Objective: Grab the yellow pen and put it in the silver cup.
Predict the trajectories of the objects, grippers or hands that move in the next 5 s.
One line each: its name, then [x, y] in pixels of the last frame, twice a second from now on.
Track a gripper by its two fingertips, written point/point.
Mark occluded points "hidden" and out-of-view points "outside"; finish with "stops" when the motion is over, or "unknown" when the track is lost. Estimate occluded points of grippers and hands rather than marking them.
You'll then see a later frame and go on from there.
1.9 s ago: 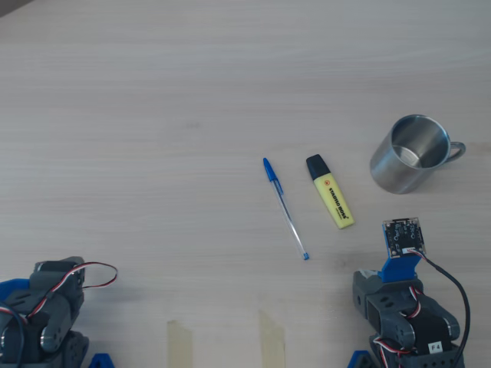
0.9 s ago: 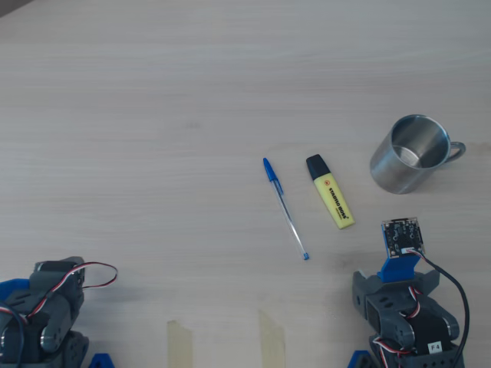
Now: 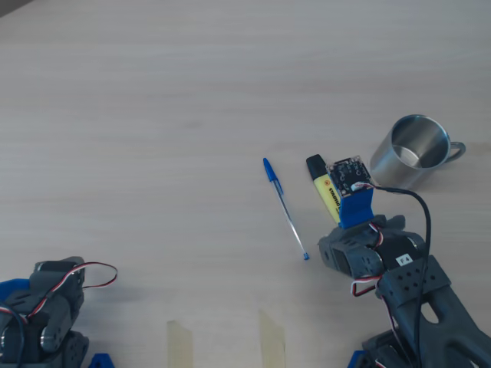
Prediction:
yellow highlighter pen: [331, 192] [331, 192] [331, 192] [331, 192] [331, 192] [331, 192] [331, 192] [331, 192] [331, 181] [332, 155] [333, 129]
gripper: [327, 232]/[339, 179] [313, 200]/[326, 147] [323, 178]/[342, 128] [326, 176]/[344, 127] [318, 176]/[334, 126] [315, 183]/[329, 134] [313, 180]/[321, 153] [320, 194]/[328, 169] [320, 194]/[326, 176] [323, 175]/[326, 166] [330, 129]/[335, 119]

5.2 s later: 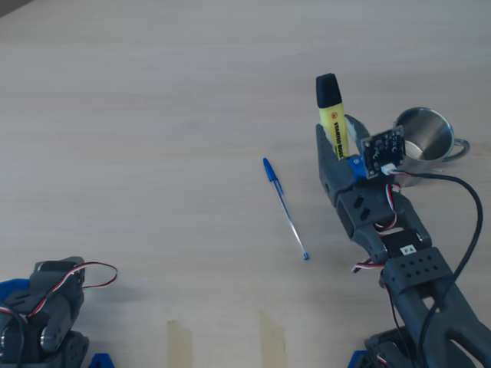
yellow highlighter pen: [334, 118] [379, 106] [424, 93] [469, 81] [476, 91] [479, 94] [465, 81] [456, 79] [444, 71] [448, 82] [451, 93]
gripper: [327, 116]/[333, 107] [399, 86]/[410, 83] [462, 88]/[473, 86] [461, 75]/[472, 72] [476, 87]/[487, 83] [476, 88]/[486, 85] [456, 77]/[466, 73] [449, 75]/[458, 71] [436, 67]/[446, 62] [450, 76]/[460, 72] [451, 82]/[461, 78]

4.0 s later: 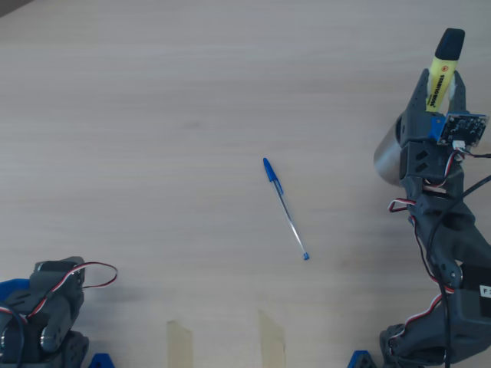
yellow highlighter pen: [444, 71] [448, 82] [451, 93] [453, 104] [450, 115] [447, 123] [446, 126] [432, 134] [417, 142] stops
gripper: [436, 67]/[446, 62] [450, 76]/[460, 72] [451, 82]/[461, 78] [446, 99]/[455, 94] [443, 117]/[452, 112] [442, 119]/[451, 114] [439, 123]/[449, 118] [422, 120]/[452, 102] [409, 110]/[441, 88] [402, 146]/[435, 123] [398, 174]/[431, 155]

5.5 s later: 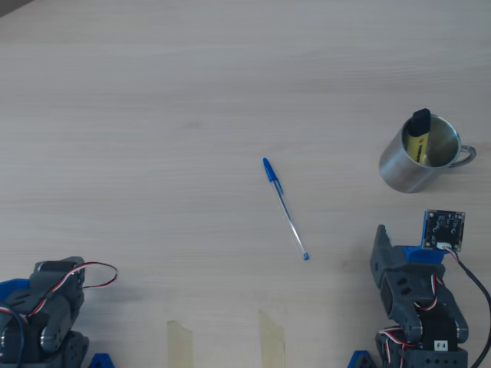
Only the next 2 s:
gripper: [388, 217]/[416, 192] [368, 256]/[389, 229] [368, 263]/[380, 245] [368, 264]/[369, 263] [368, 264]/[369, 263]

